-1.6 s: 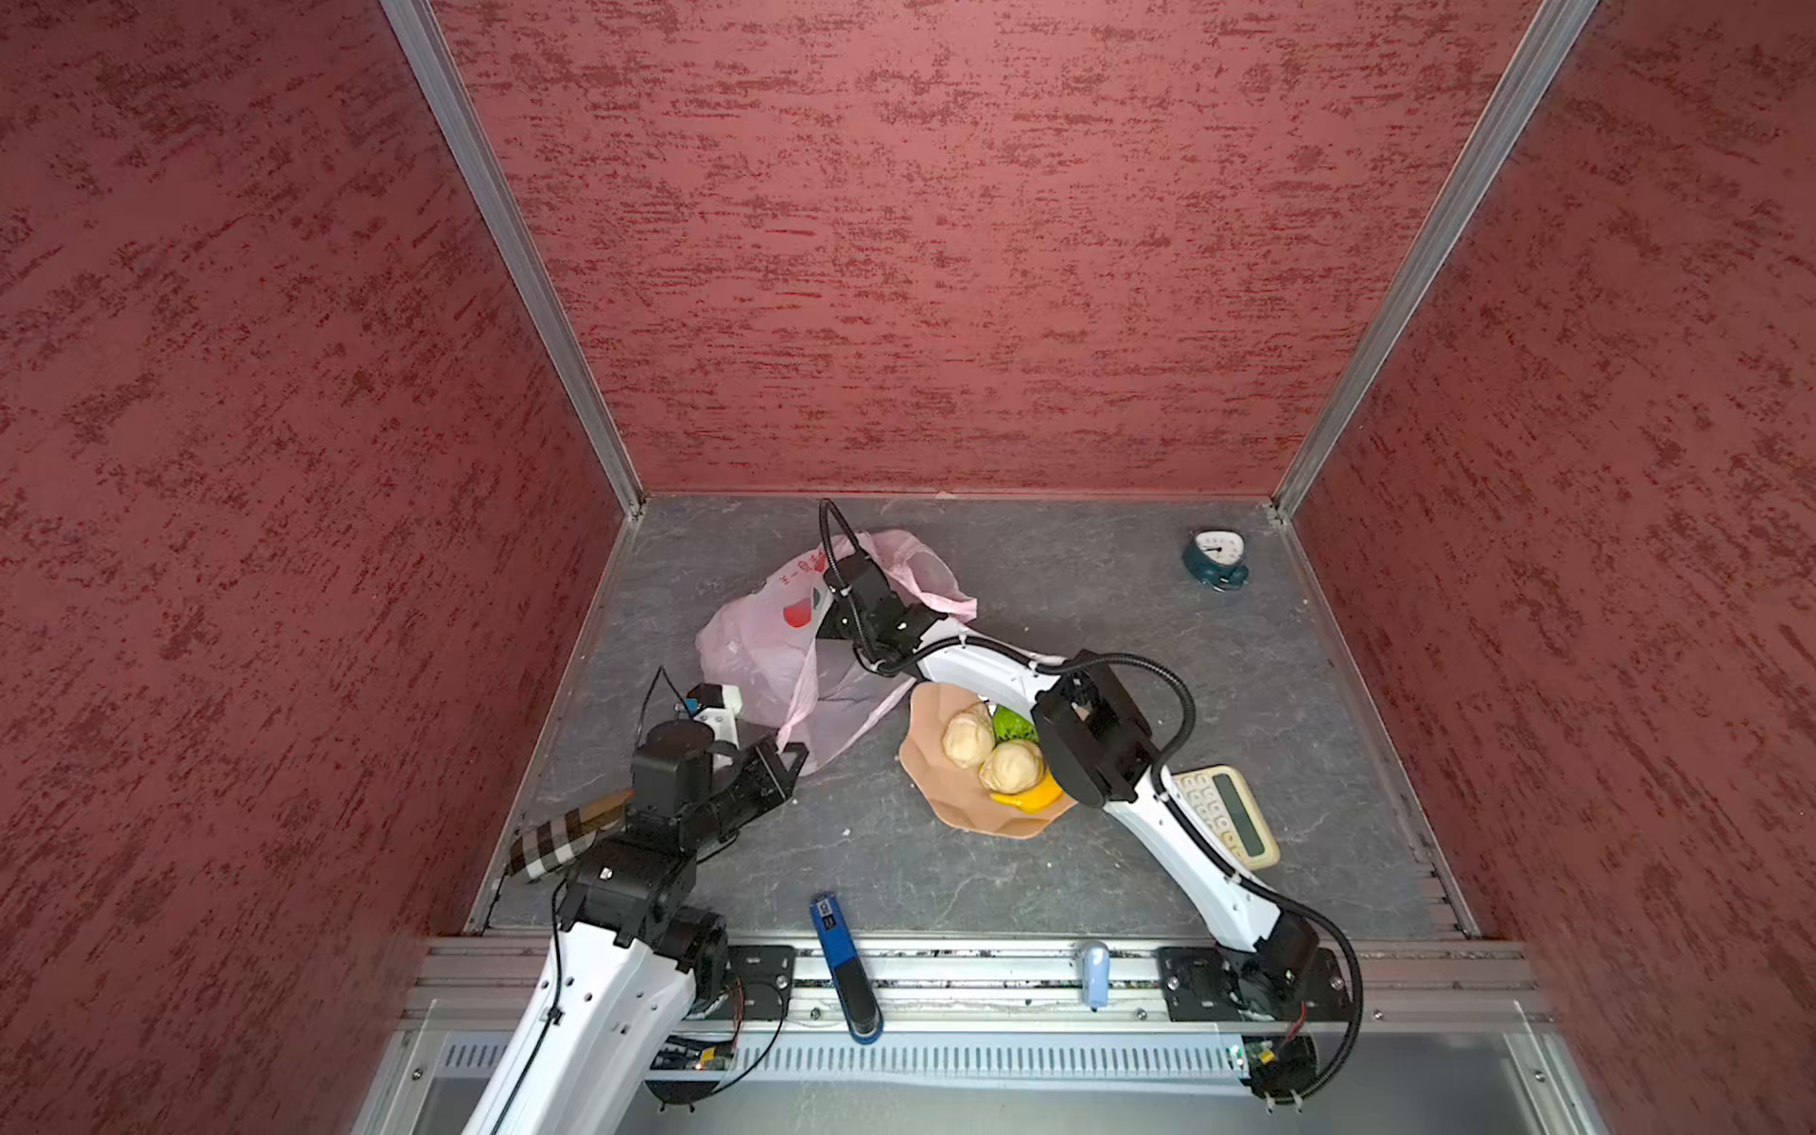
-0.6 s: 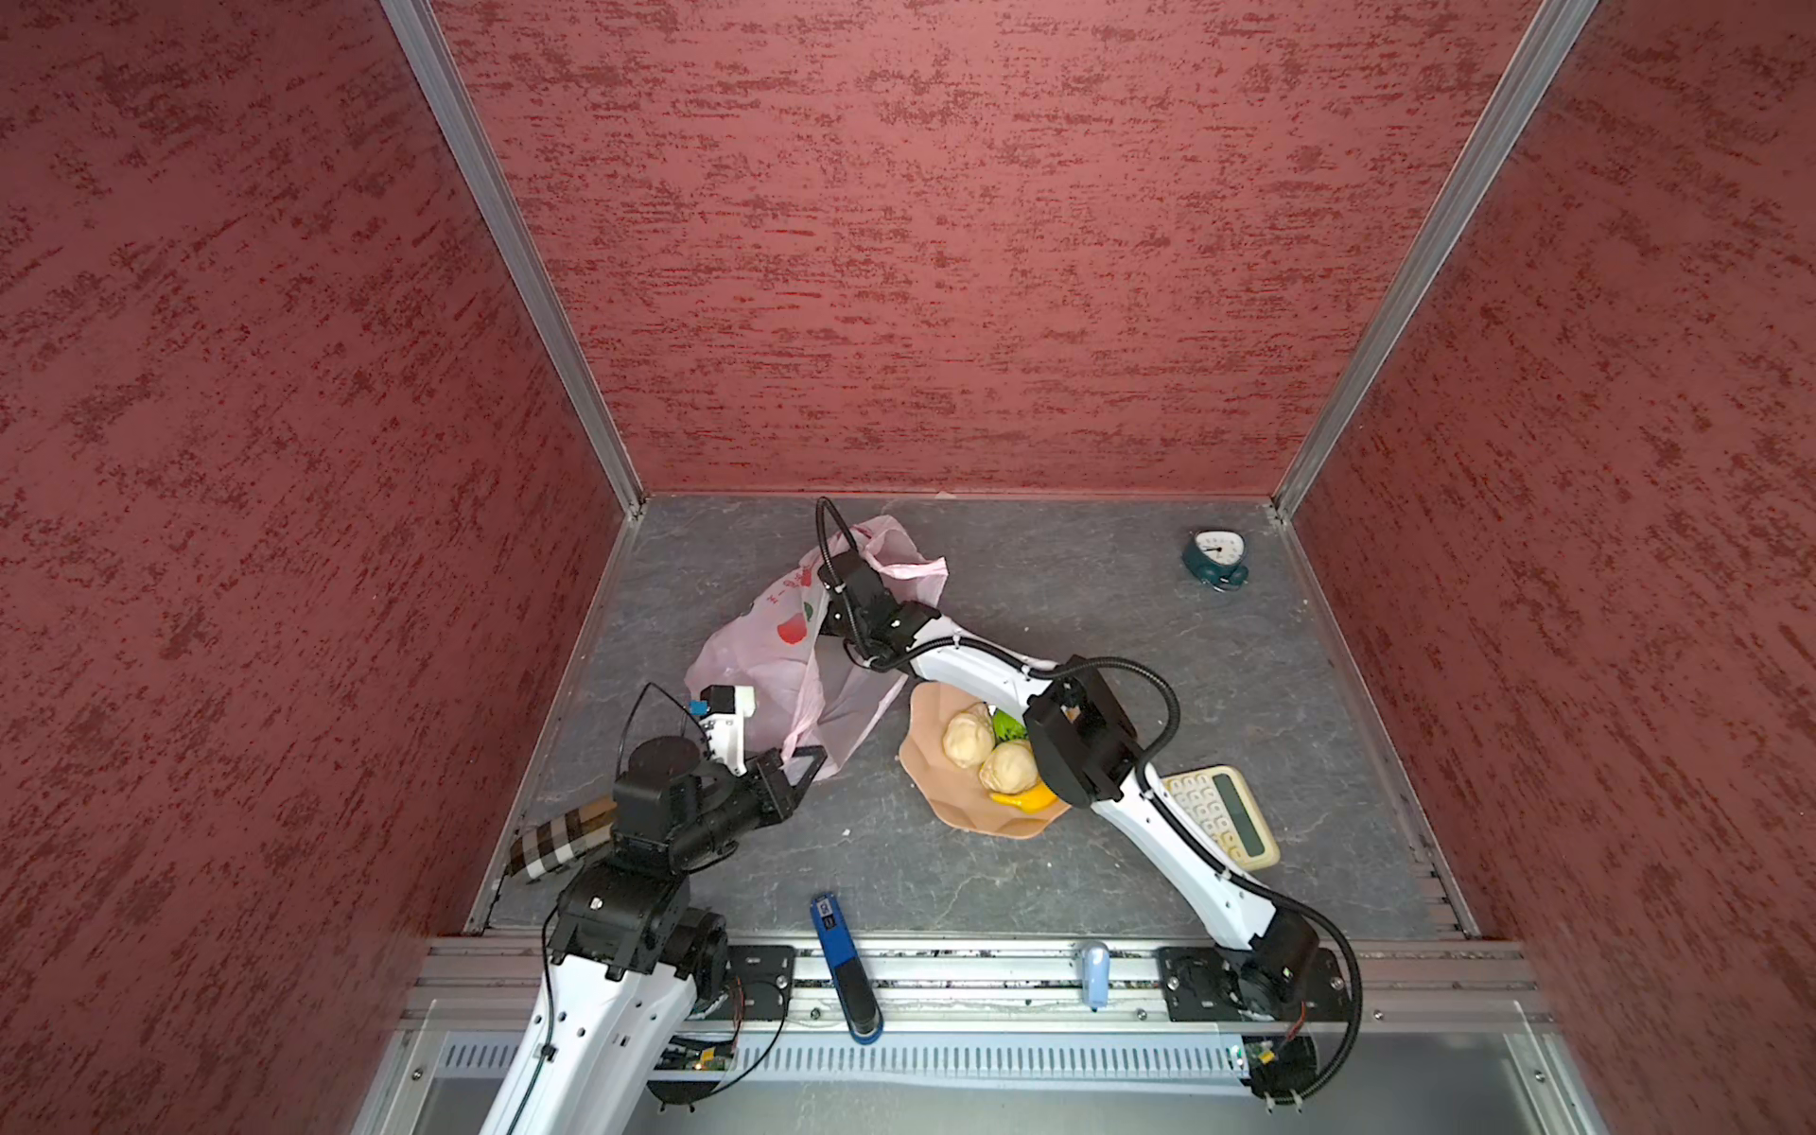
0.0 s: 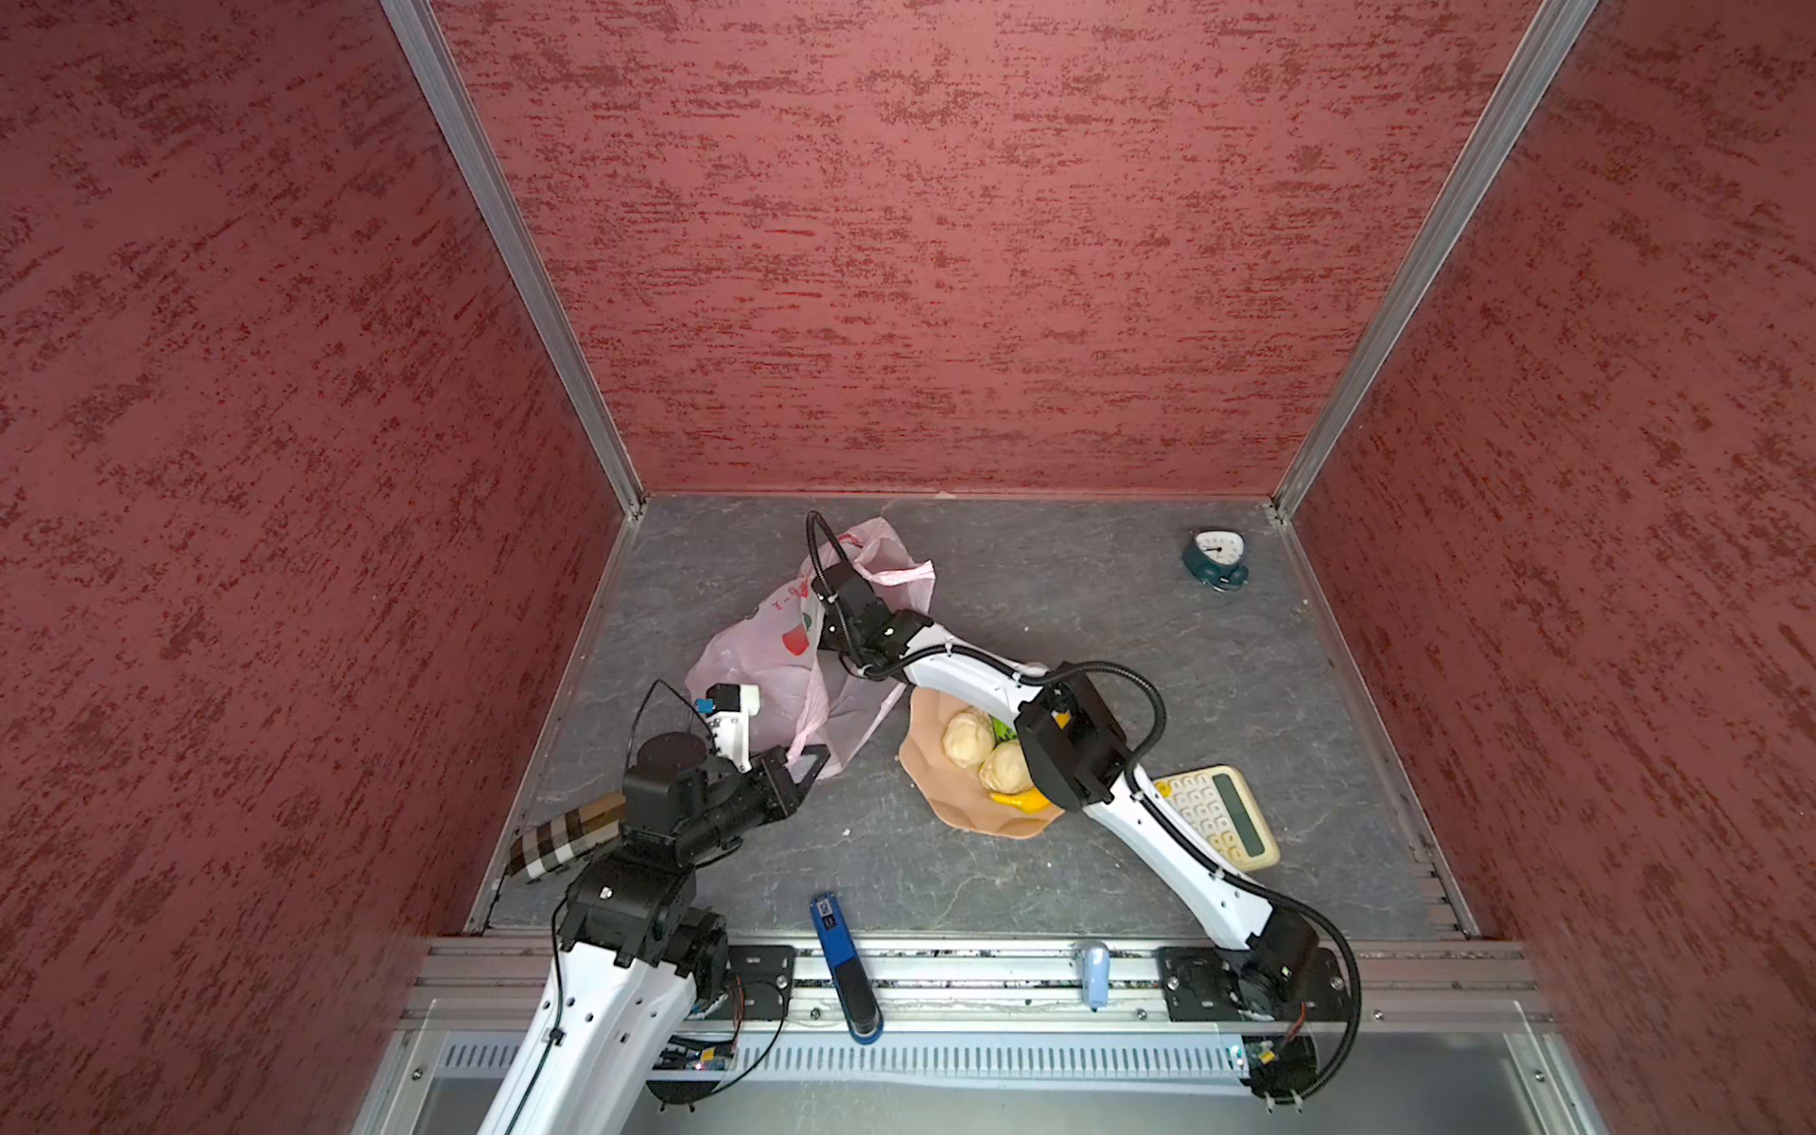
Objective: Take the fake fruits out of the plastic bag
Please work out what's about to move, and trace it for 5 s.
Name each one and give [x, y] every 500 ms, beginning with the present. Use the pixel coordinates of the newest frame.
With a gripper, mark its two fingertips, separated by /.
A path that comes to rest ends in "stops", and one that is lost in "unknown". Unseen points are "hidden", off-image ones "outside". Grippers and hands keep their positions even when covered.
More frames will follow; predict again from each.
yellow fake lemon: hidden hidden hidden hidden [824, 647] [838, 664] [875, 664] [949, 666] [997, 673] [995, 688] [996, 692]
robot's left gripper: [827, 752]/[827, 752] [826, 753]/[827, 753] [811, 762]/[812, 762] [800, 756]/[800, 755] [794, 721]/[795, 721] [797, 707]/[798, 706] [800, 695]/[801, 695] [776, 655]/[777, 654] [768, 651]/[769, 650] stops
robot's right gripper: [785, 613]/[824, 617] [787, 613]/[820, 617] [787, 617]/[818, 620] [795, 633]/[826, 635] [807, 643]/[838, 644] [823, 667]/[853, 661] [859, 672]/[888, 658] [959, 691]/[990, 679] [982, 683]/[1015, 672] [976, 693]/[1008, 684] [972, 694]/[1004, 684]

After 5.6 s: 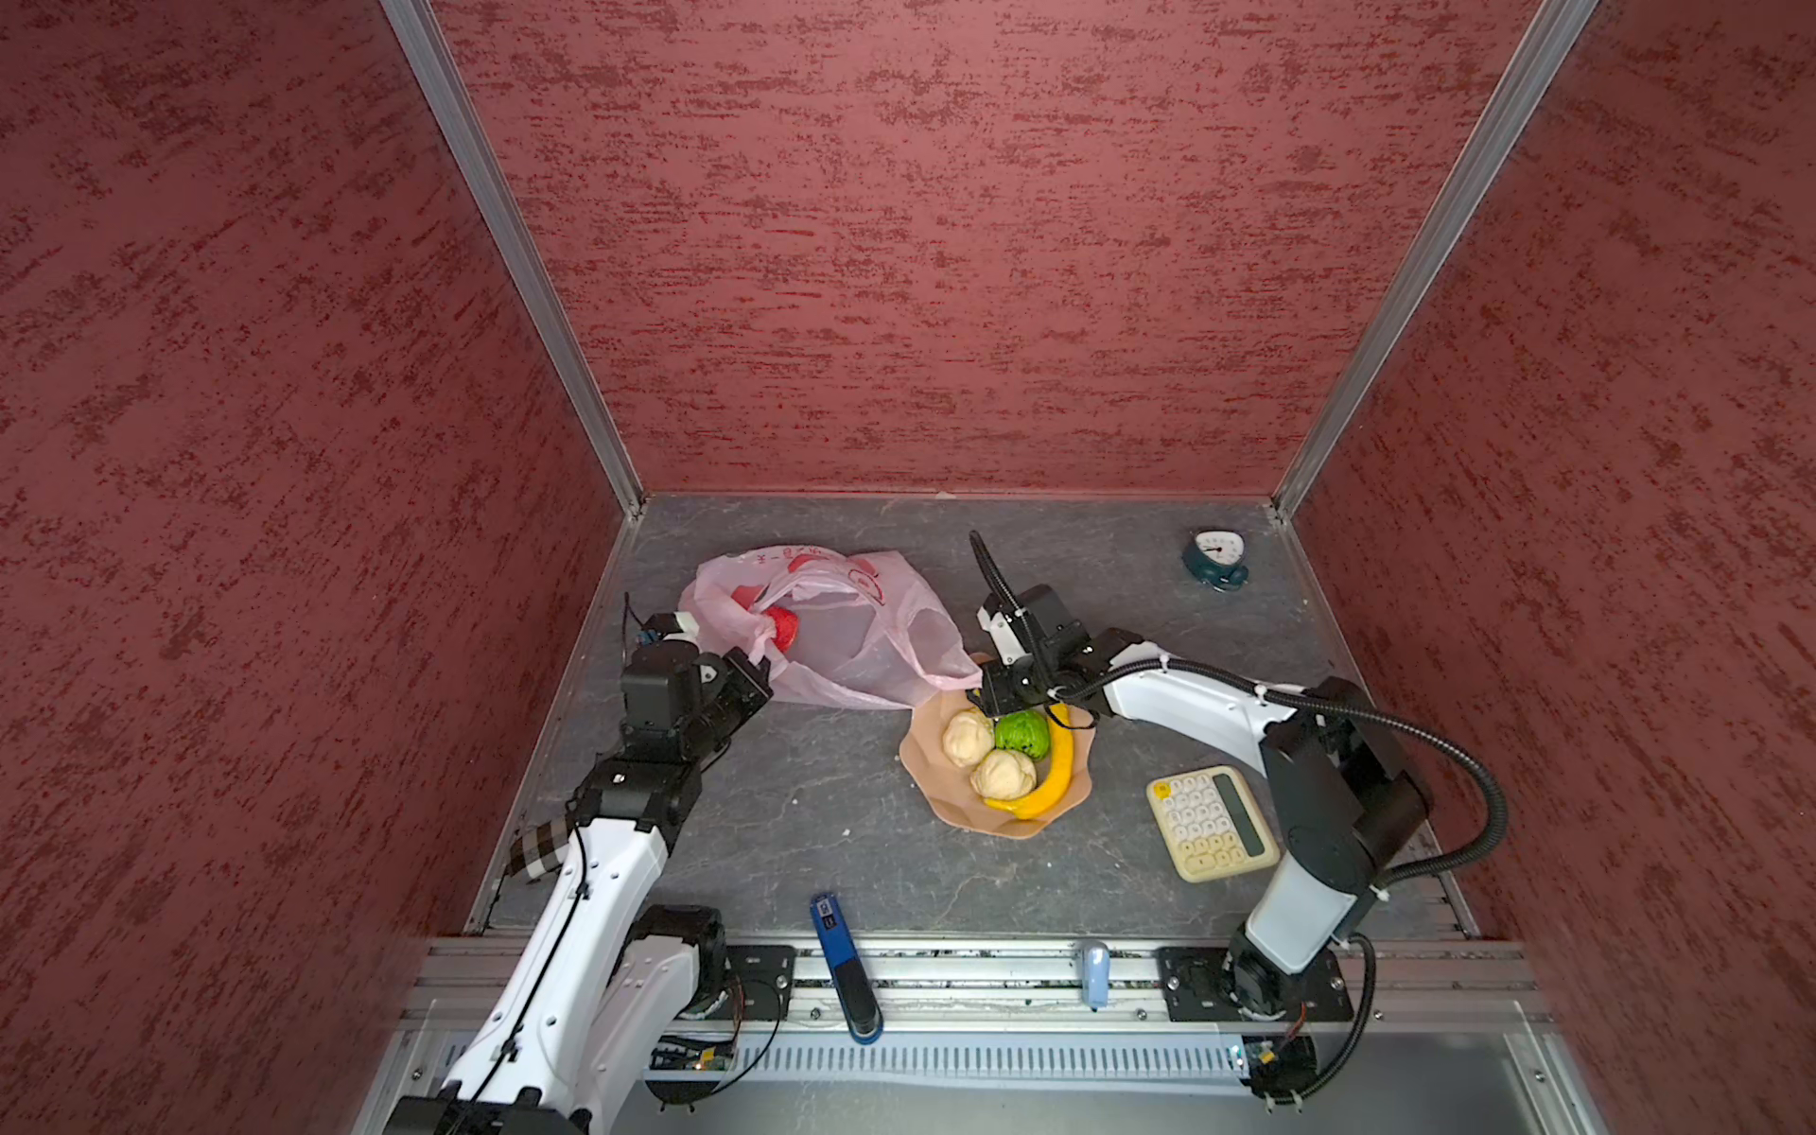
robot's left gripper: [765, 660]/[765, 659] [765, 665]/[765, 664] [765, 665]/[765, 664] [768, 665]/[768, 665] [768, 673]/[770, 672] [774, 691]/[775, 690] [777, 699]/[778, 698] [774, 707]/[775, 706] [777, 709]/[778, 708] [784, 685]/[785, 684] [791, 696]/[793, 695]
robot's right gripper: [970, 695]/[1002, 685] [968, 695]/[1006, 684] [967, 689]/[1011, 676] [977, 670]/[1025, 657] [974, 633]/[1021, 618] [929, 585]/[972, 565] [906, 592]/[948, 571] [903, 560]/[945, 540] [902, 591]/[928, 578] [904, 562]/[906, 561] [914, 580]/[915, 579]

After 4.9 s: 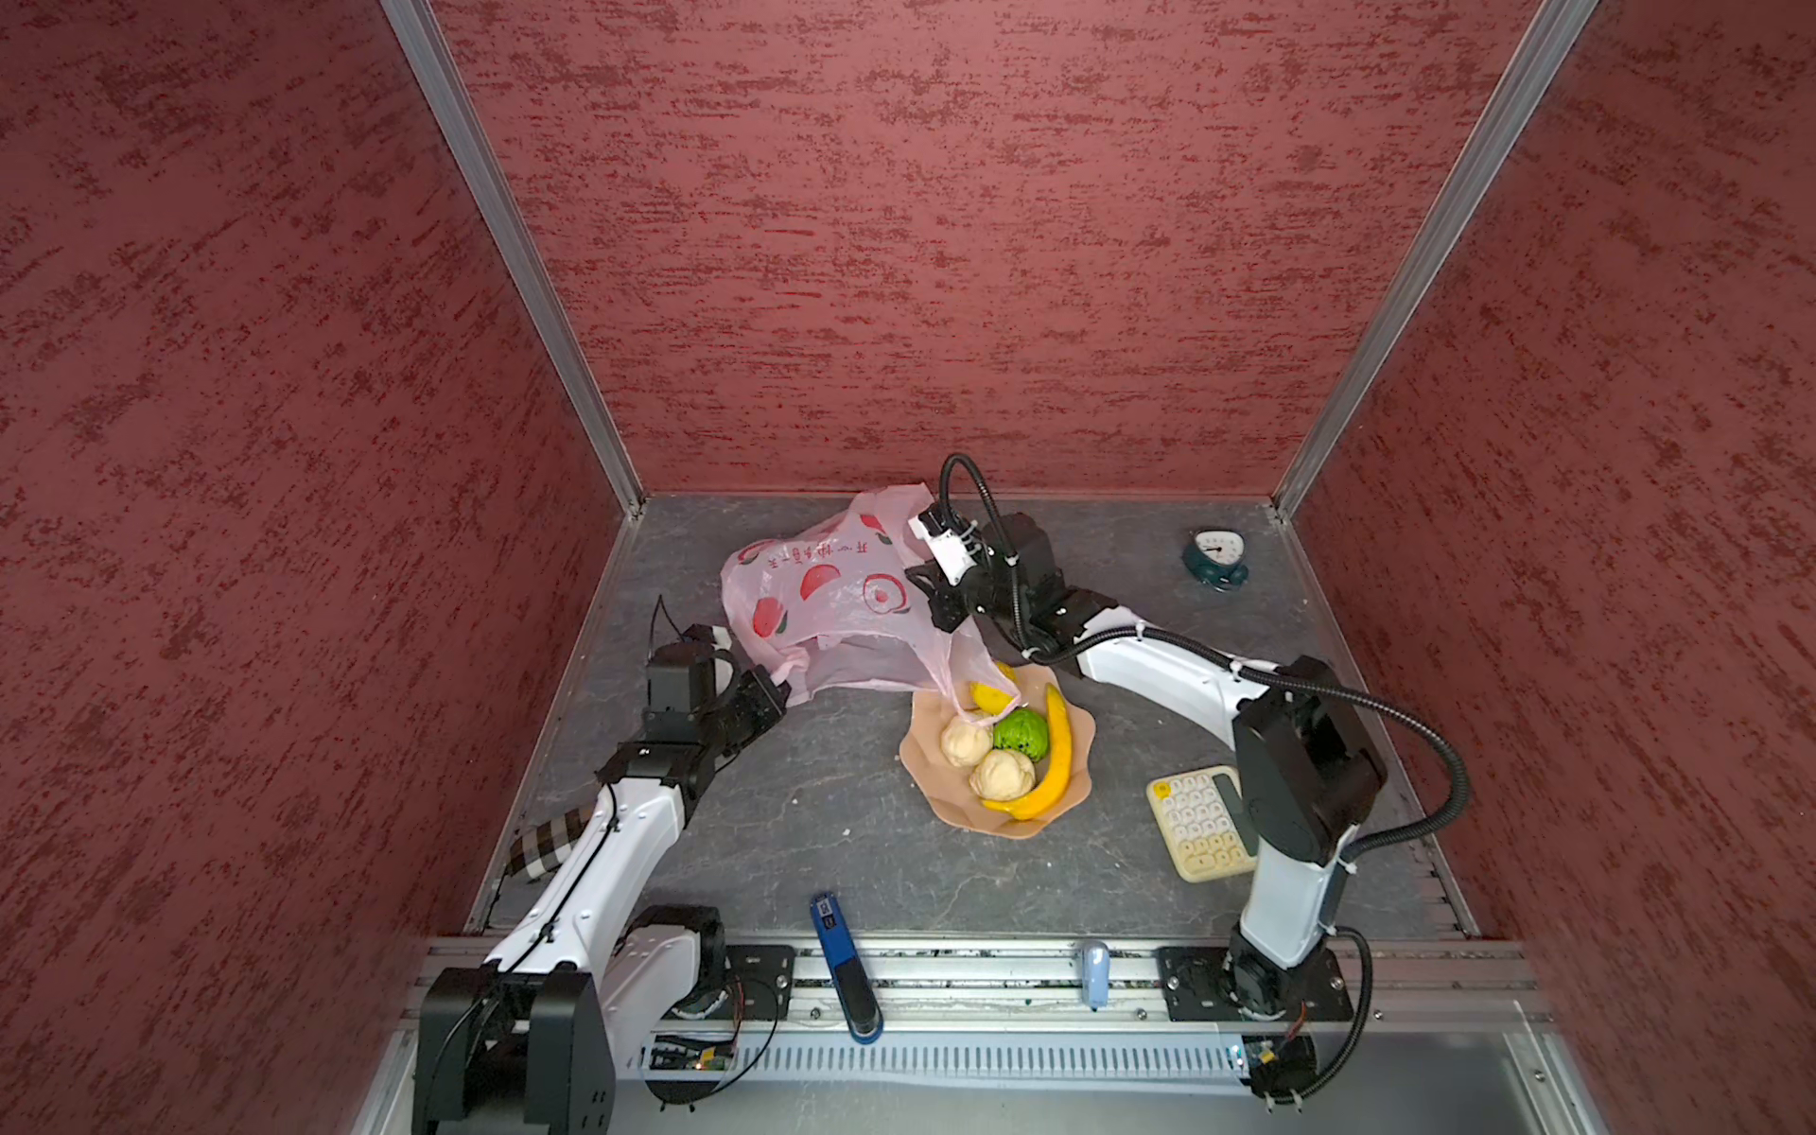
robot's left gripper: [787, 686]/[788, 685] [790, 710]/[791, 710] [768, 734]/[769, 734] [763, 725]/[763, 725] [765, 710]/[765, 709] [768, 691]/[769, 690] [772, 690]/[773, 689] [778, 669]/[778, 669] [780, 665]/[781, 664] [786, 682]/[787, 681] [781, 722]/[783, 721]
robot's right gripper: [910, 572]/[911, 571] [910, 564]/[911, 563] [914, 588]/[916, 586] [888, 577]/[907, 561] [912, 563]/[955, 534] [894, 603]/[919, 581] [841, 660]/[855, 651] [839, 660]/[843, 657] [839, 675]/[843, 673] [832, 671]/[838, 667] [808, 658]/[821, 650]

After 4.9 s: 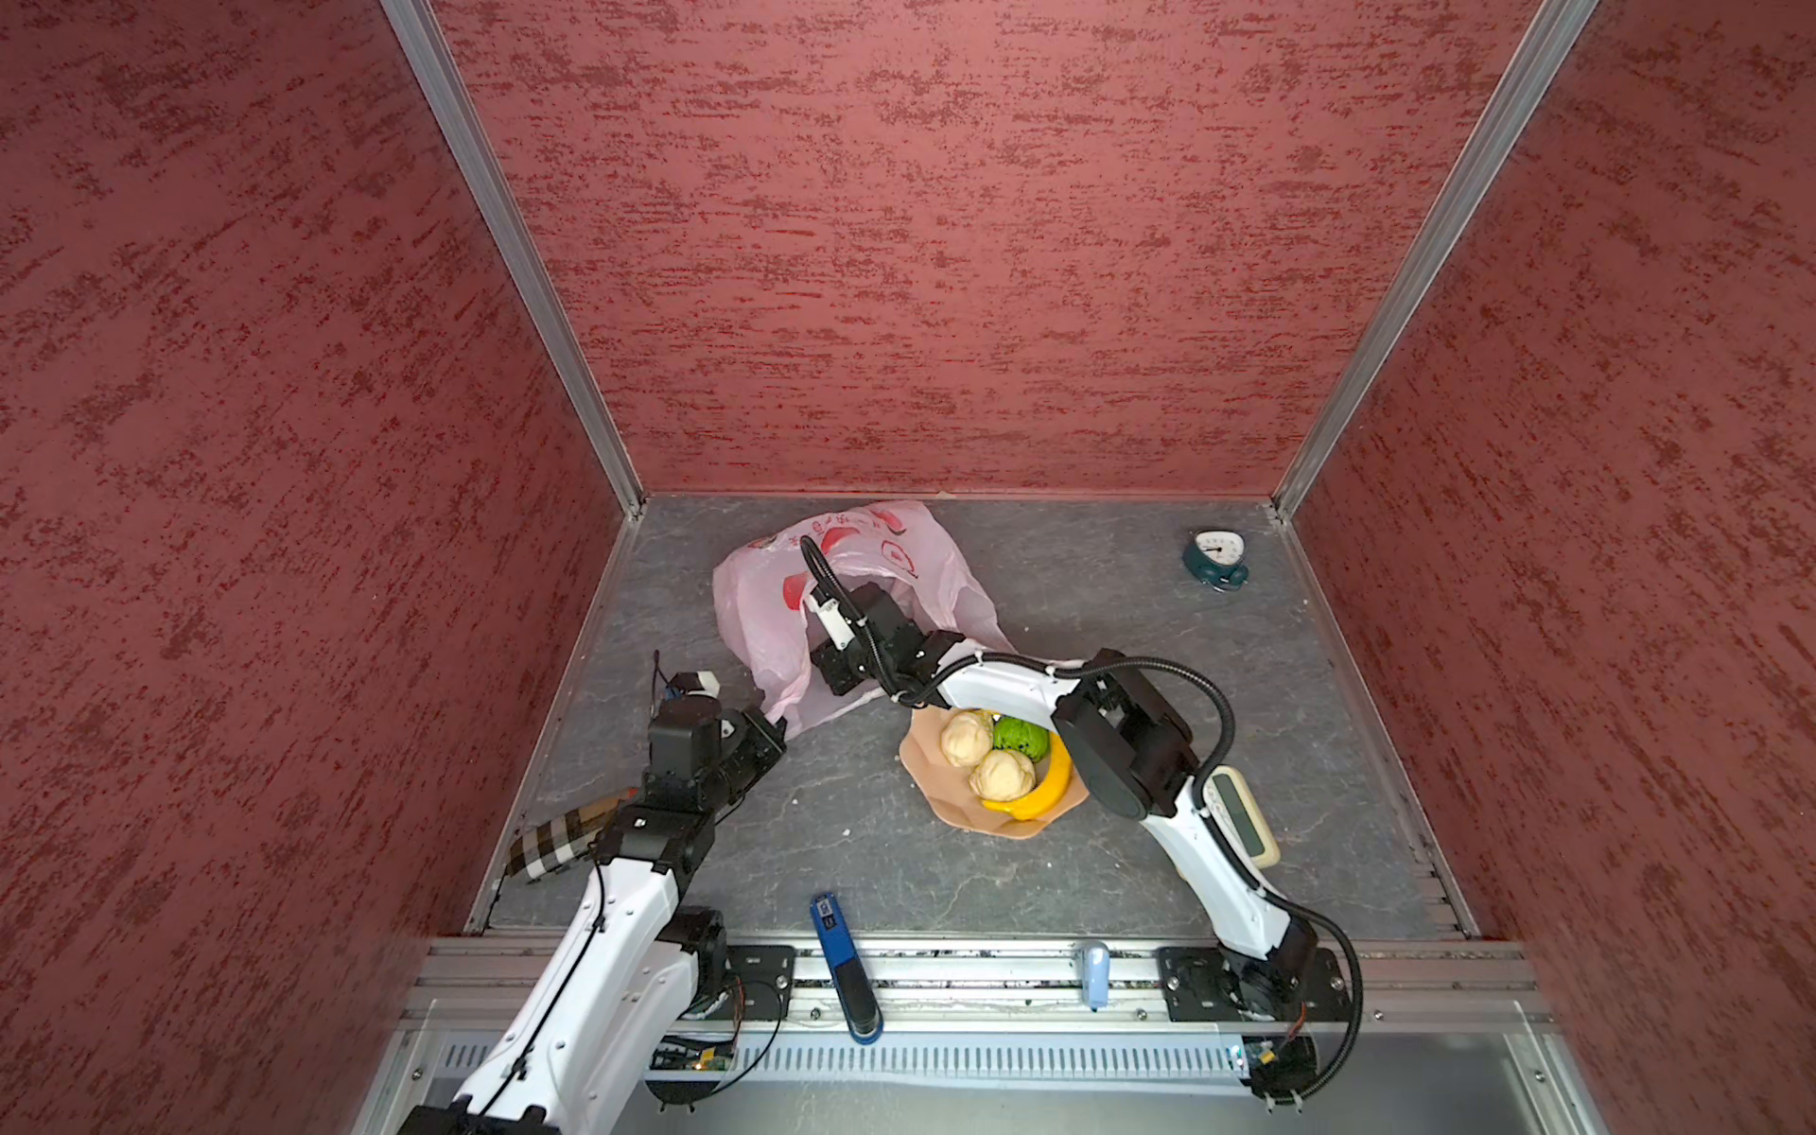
pink plastic bag: [848, 610] [843, 616] [831, 630] [826, 633] [821, 636] [816, 639] [811, 642] [808, 648] [805, 652] [796, 649] [779, 647]
robot's left gripper: [782, 720]/[783, 719] [780, 733]/[781, 732] [777, 755]/[778, 754] [780, 758]/[781, 757] [781, 760]/[782, 760] [780, 764]/[780, 763] [780, 769]/[780, 768] [769, 784]/[769, 783] [748, 782]/[748, 782] [760, 788]/[760, 788] [769, 787]/[769, 787]
robot's right gripper: [812, 657]/[822, 650] [788, 655]/[812, 638] [771, 673]/[802, 648] [754, 668]/[783, 642] [746, 679]/[775, 652] [743, 689]/[768, 664] [750, 689]/[767, 672] [756, 695]/[770, 681] [751, 699]/[771, 679] [721, 677]/[750, 649] [714, 689]/[745, 661]

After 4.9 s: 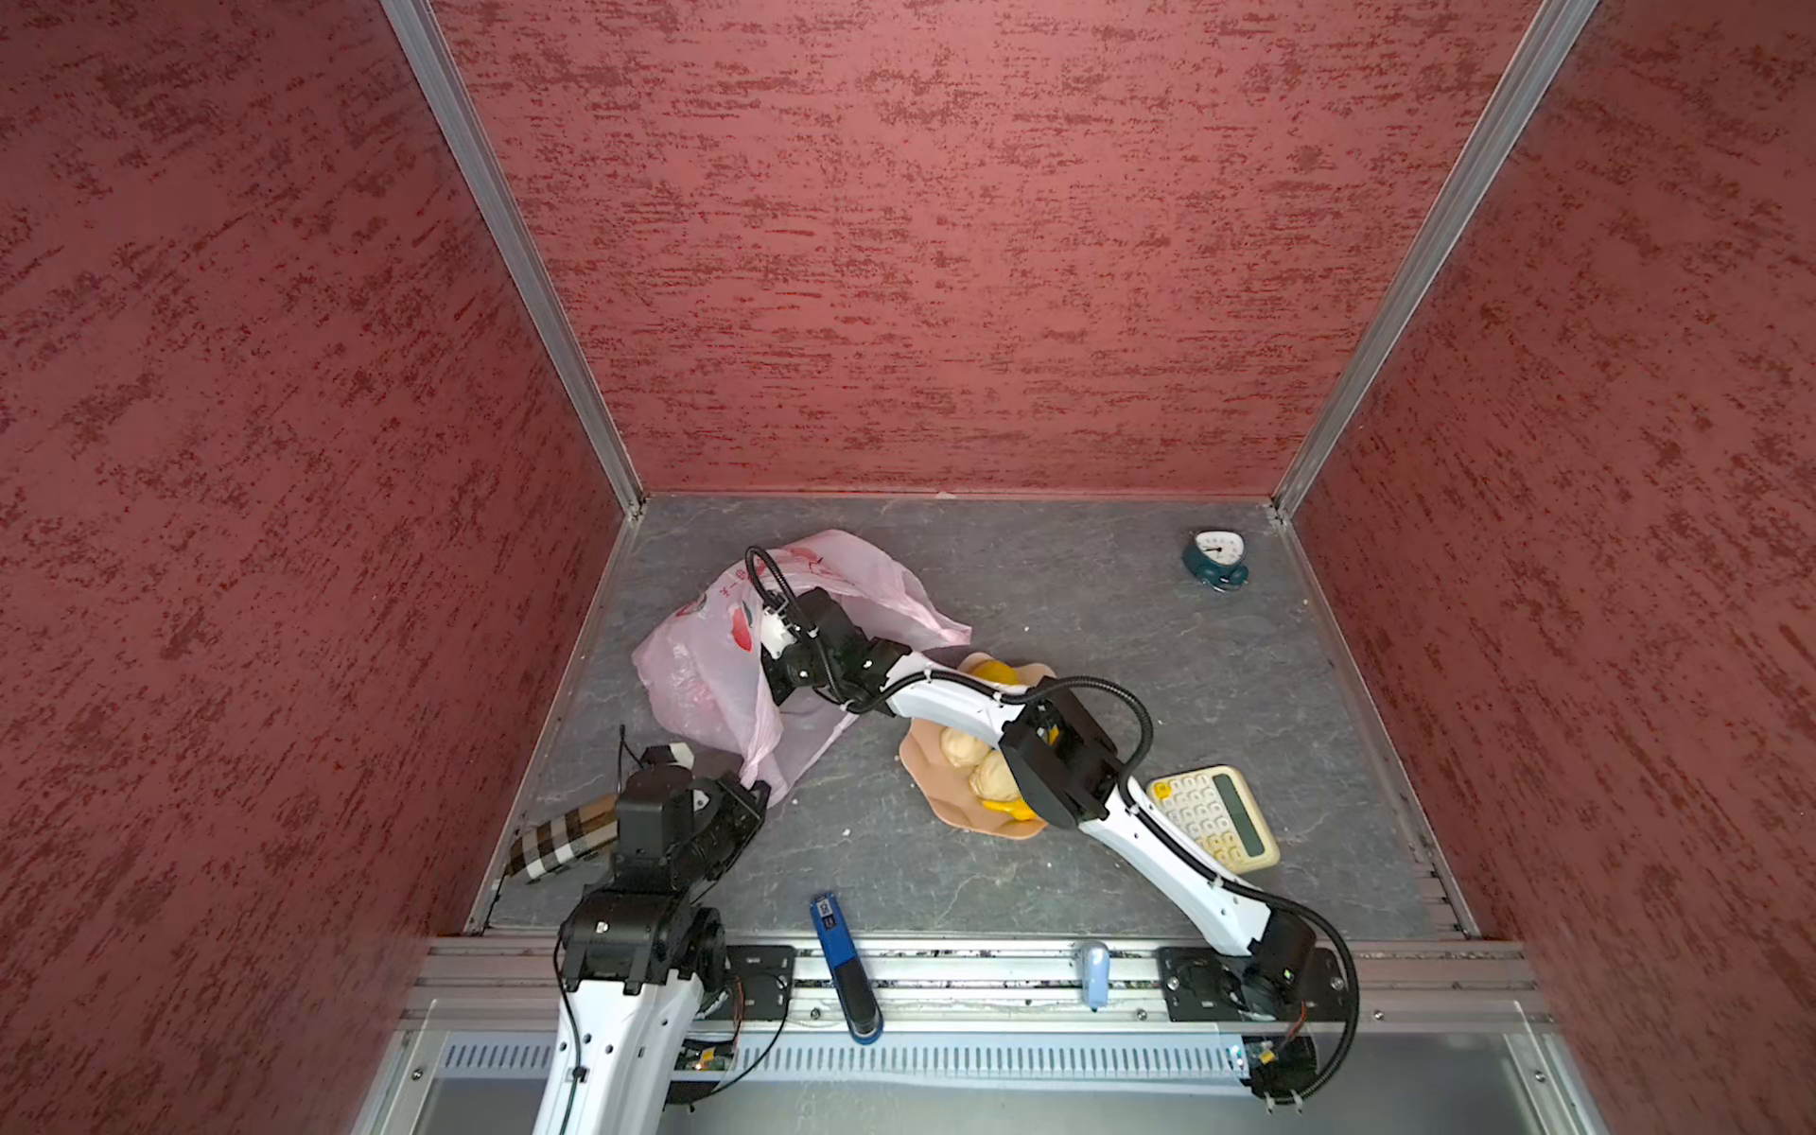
robot's left gripper: [767, 787]/[767, 787] [774, 784]/[774, 783] [775, 783]/[775, 783] [774, 784]/[775, 783] [774, 784]/[774, 784] [770, 782]/[772, 780] [765, 750]/[767, 748] [762, 725]/[764, 723] [762, 724]/[764, 722] [762, 739]/[764, 738] [765, 676]/[767, 674]
robot's right gripper: [715, 684]/[745, 656] [703, 699]/[732, 670] [708, 704]/[730, 681] [713, 699]/[726, 685] [732, 703]/[741, 694] [763, 676]/[767, 672] [822, 652]/[835, 642] [836, 601]/[863, 571] [838, 623]/[862, 590] [820, 561]/[844, 534] [854, 549]/[857, 545]

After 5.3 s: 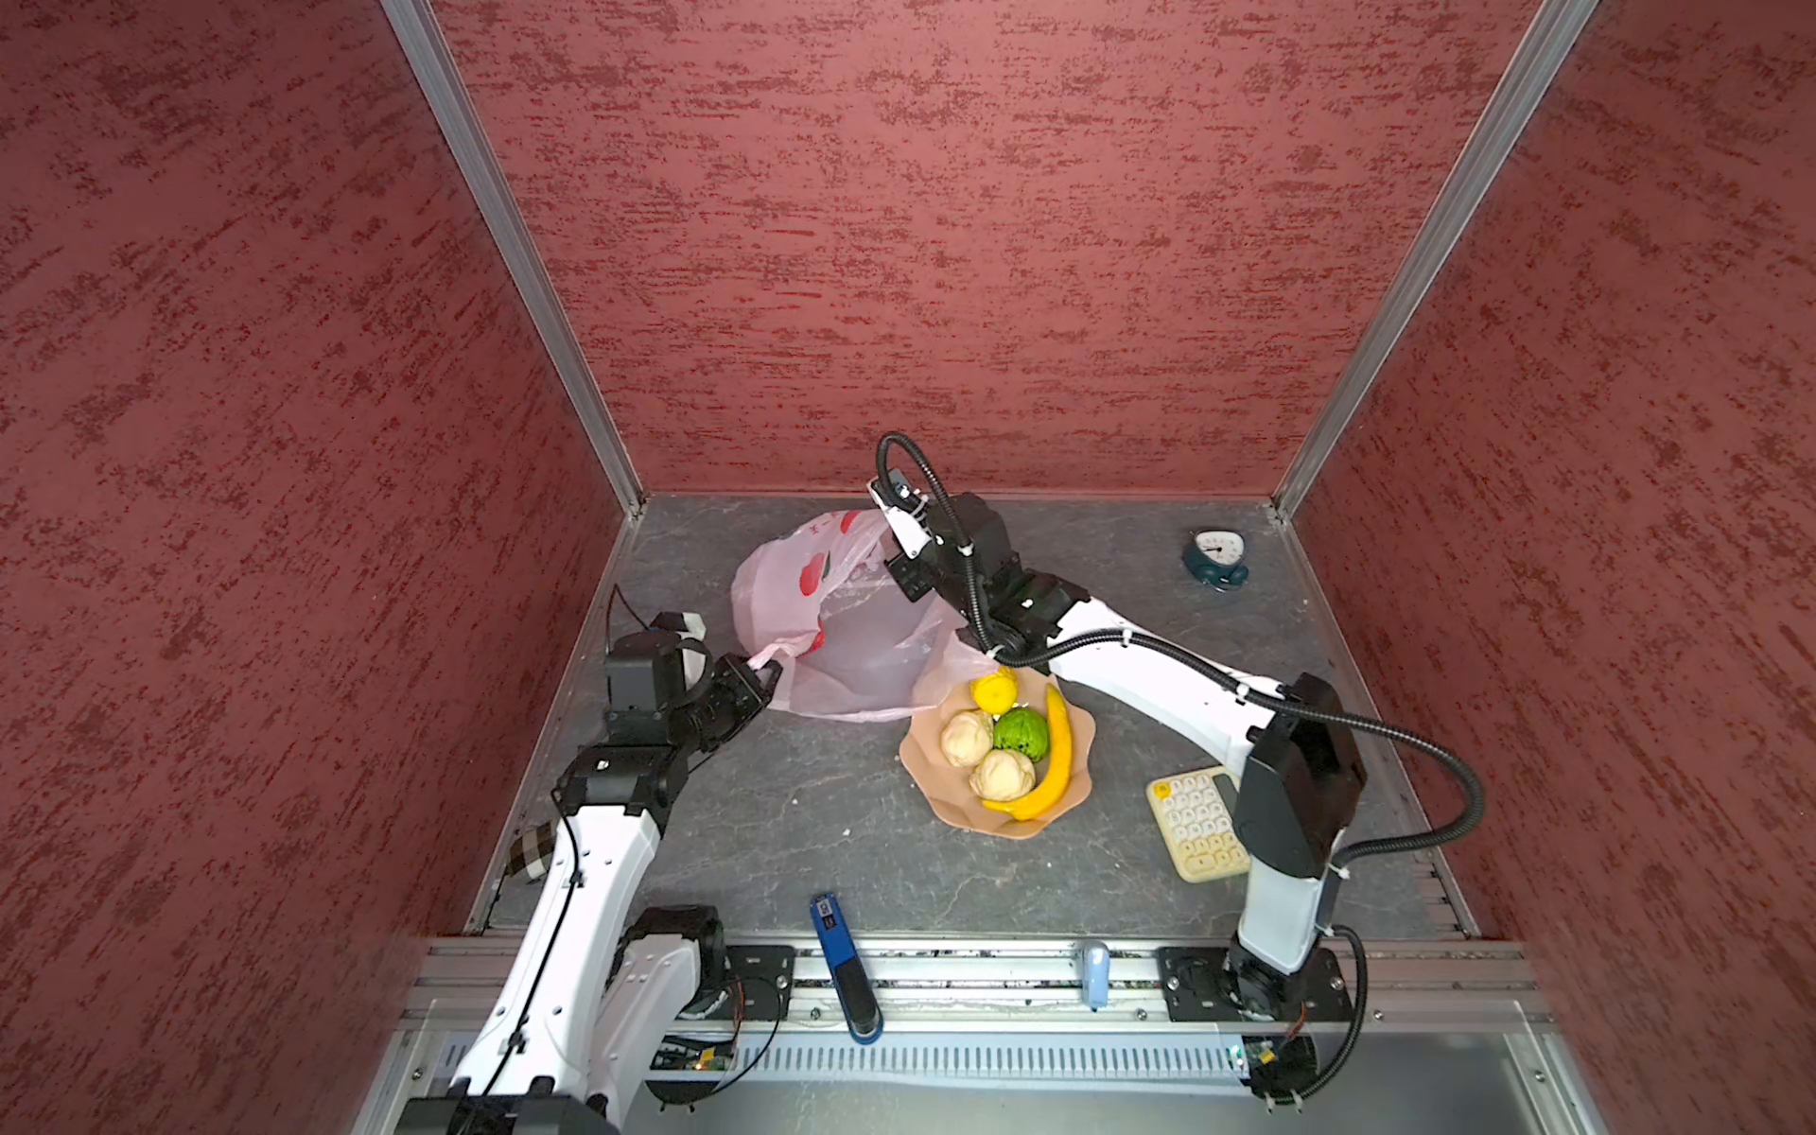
red fake fruit: [809, 638] [792, 644] hidden hidden [848, 627] [832, 634] [826, 628] [823, 633] hidden [819, 633] [816, 635]
robot's left gripper: [768, 676]/[778, 666] [737, 707]/[784, 661] [767, 696]/[783, 683] [743, 706]/[749, 699] [747, 712]/[752, 705] [745, 724]/[750, 717] [744, 715]/[748, 708] [744, 712]/[747, 706] [750, 698]/[753, 693] [758, 687]/[760, 681] [766, 682]/[768, 677]
robot's right gripper: [892, 526]/[895, 523] [883, 571]/[886, 569] [877, 563]/[881, 561] [879, 567]/[882, 564] [880, 584]/[883, 582] [866, 587]/[871, 582] [867, 601]/[906, 568] [915, 613]/[964, 579] [879, 679]/[902, 663] [831, 661]/[852, 651] [856, 695]/[870, 687]

